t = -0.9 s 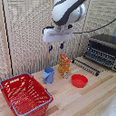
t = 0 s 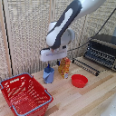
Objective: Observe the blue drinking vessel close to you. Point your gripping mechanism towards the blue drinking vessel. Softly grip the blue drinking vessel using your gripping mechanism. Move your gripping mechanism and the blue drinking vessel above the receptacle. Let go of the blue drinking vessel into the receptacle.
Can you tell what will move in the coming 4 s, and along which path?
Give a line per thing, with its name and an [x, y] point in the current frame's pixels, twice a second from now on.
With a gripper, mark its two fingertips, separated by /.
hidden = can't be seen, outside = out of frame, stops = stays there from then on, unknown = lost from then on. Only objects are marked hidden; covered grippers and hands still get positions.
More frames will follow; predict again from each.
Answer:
blue mug: [49, 75] [48, 75] [48, 75] [48, 71] [48, 62] [47, 53] [41, 47] [31, 61] [25, 90]
yellow and orange food box: [64, 67] [76, 71] stops
gripper: [59, 65]/[50, 67] [58, 72]/[49, 75] [56, 72]/[48, 74] [53, 72]/[51, 72] [53, 61]/[53, 62] [54, 50]/[53, 50] [49, 45]/[48, 45] [40, 55]/[39, 55] [33, 84]/[33, 84]

